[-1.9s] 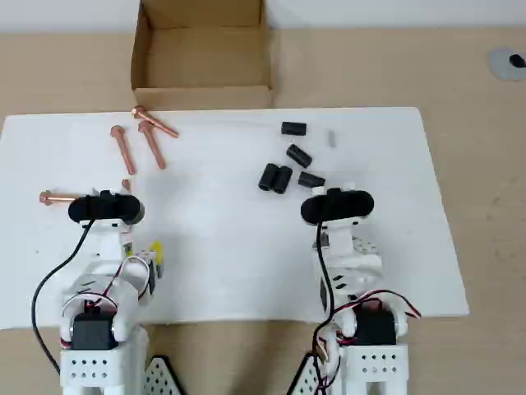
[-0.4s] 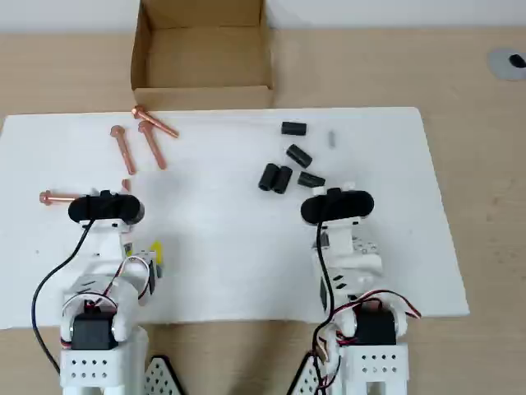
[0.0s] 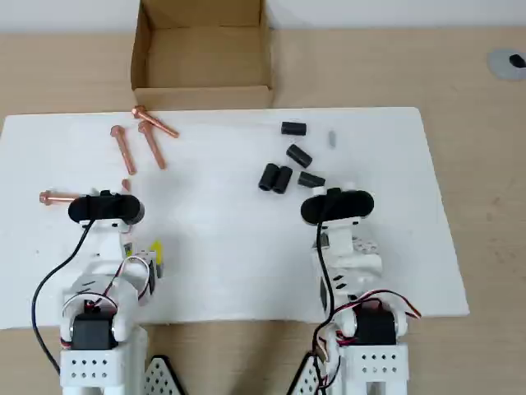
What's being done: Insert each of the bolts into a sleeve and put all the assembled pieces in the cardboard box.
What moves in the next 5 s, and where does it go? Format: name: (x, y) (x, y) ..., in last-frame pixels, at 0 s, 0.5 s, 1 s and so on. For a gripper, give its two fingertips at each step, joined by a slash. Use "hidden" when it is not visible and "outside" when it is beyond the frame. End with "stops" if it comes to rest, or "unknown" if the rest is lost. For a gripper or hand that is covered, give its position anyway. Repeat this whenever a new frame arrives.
left gripper: (126, 245)/(156, 242) (126, 245)/(156, 242) (126, 245)/(156, 242) (126, 245)/(156, 242) (126, 245)/(156, 242) (126, 245)/(156, 242) (126, 244)/(156, 240) (125, 244)/(142, 241) (113, 230)/(125, 227) (94, 208)/(112, 202) (75, 185)/(100, 177)
right gripper: (325, 235)/(335, 235) (325, 235)/(335, 235) (325, 235)/(335, 235) (325, 235)/(335, 235) (325, 235)/(335, 235) (325, 235)/(335, 235) (325, 235)/(335, 235) (325, 235)/(335, 235) (334, 225)/(344, 224) (349, 208)/(359, 207) (364, 190)/(374, 189)

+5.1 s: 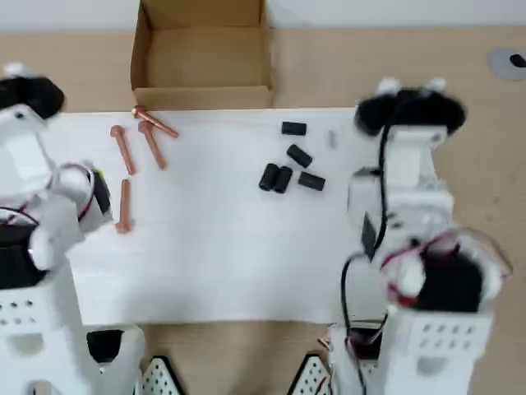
copper bolt: hidden (70, 198) (70, 198) (70, 199) (70, 199) (70, 200) (70, 203) (70, 205) (70, 210) (39, 188) (94, 215)
left gripper: (71, 181)/(97, 172) (44, 160)/(66, 138) (54, 202)/(66, 175) (42, 220)/(47, 188) (47, 216)/(51, 188) (49, 214)/(53, 191) (52, 212)/(56, 195) (56, 211)/(59, 198) (57, 212)/(62, 201) (32, 188)/(42, 181) (86, 215)/(98, 212)
right gripper: (367, 187)/(377, 186) (343, 137)/(356, 136) (293, 170)/(310, 157) (298, 192)/(319, 170) (303, 202)/(325, 176) (304, 204)/(327, 177) (304, 204)/(327, 177) (304, 204)/(327, 177) (304, 204)/(327, 177) (299, 195)/(326, 174) (320, 189)/(345, 164)

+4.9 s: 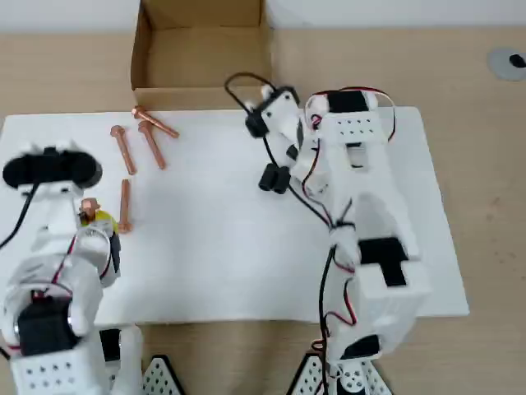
copper bolt: (93, 215) (96, 218) (100, 214) (101, 214) stops
black sleeve: hidden (311, 181) hidden hidden hidden hidden hidden hidden (315, 165) stops
black sleeve: (299, 156) (299, 156) (299, 156) hidden hidden hidden hidden hidden (308, 145) stops
left gripper: (85, 214)/(98, 211) (88, 217)/(101, 212) (92, 214)/(104, 208) (94, 214)/(106, 208) stops
right gripper: (320, 192)/(345, 167) (322, 179)/(346, 151) (316, 186)/(335, 156) (311, 200)/(327, 167) (313, 192)/(325, 162) (312, 179)/(323, 152) (312, 171)/(324, 145) (317, 172)/(332, 147) (320, 172)/(336, 150) (315, 173)/(328, 156) (312, 173)/(322, 160)

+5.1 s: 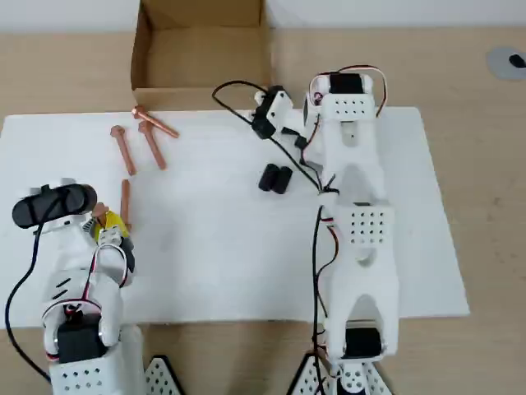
copper bolt: (103, 217) (102, 217) (85, 176) (122, 183) (136, 195) (145, 209) (166, 204) (178, 202) (181, 203) (183, 206) (184, 210)
black sleeve: (313, 165) hidden hidden (272, 175) (235, 199) (189, 230) stops
left gripper: (95, 216)/(108, 211) (95, 216)/(108, 211) (71, 171)/(86, 163) (106, 169)/(130, 164) (116, 180)/(142, 176) (121, 195)/(145, 191) (144, 190)/(167, 187) (159, 186)/(181, 185) (165, 186)/(187, 187) (168, 188)/(189, 190) (171, 191)/(194, 195)
right gripper: (312, 172)/(321, 160) (310, 163)/(320, 151) (293, 102)/(307, 92) (269, 166)/(285, 156) (227, 204)/(242, 191) (181, 235)/(195, 219) stops

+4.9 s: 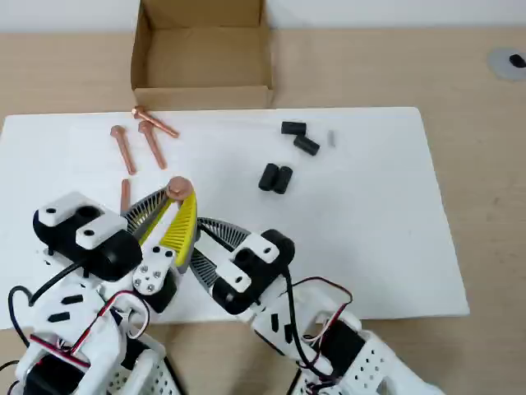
copper bolt: (184, 208) (185, 215) (186, 222) (204, 207) (234, 179) (222, 82) hidden hidden hidden hidden hidden
black sleeve: (192, 230) (191, 230) (191, 230) (207, 212) (234, 182) hidden hidden hidden hidden hidden hidden
left gripper: (170, 190)/(192, 193) (173, 194)/(201, 202) (175, 198)/(211, 210) (153, 190)/(192, 199) (116, 174)/(154, 175) (56, 180)/(82, 177) (52, 227)/(68, 223) (59, 233)/(73, 229) (60, 234)/(74, 229) (60, 235)/(73, 231) (58, 239)/(72, 236)
right gripper: (184, 237)/(197, 220) (184, 237)/(197, 220) (183, 237)/(197, 220) (199, 216)/(216, 201) (225, 182)/(247, 171) (212, 90)/(232, 80) (186, 23)/(204, 15) (203, 16)/(220, 9) (220, 36)/(236, 31) (235, 63)/(250, 58) (241, 84)/(257, 78)

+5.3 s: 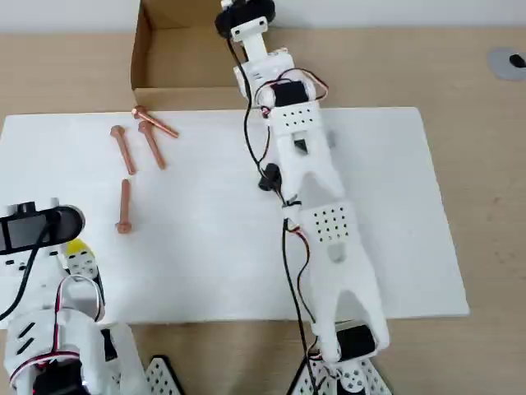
left gripper: (58, 242)/(72, 239) (56, 239)/(81, 230) (47, 201)/(81, 188) (71, 165)/(98, 145) (89, 150)/(113, 123) (98, 158)/(123, 127) (107, 158)/(130, 126) (111, 154)/(132, 128) (112, 145)/(129, 130) (111, 147)/(124, 139) (110, 149)/(122, 142)
right gripper: (241, 88)/(258, 81) (238, 89)/(265, 77) (246, 81)/(272, 69) (262, 88)/(290, 77) (278, 108)/(307, 98) (292, 147)/(321, 138) (301, 174)/(330, 165) (309, 179)/(339, 170) (314, 178)/(344, 169) stops

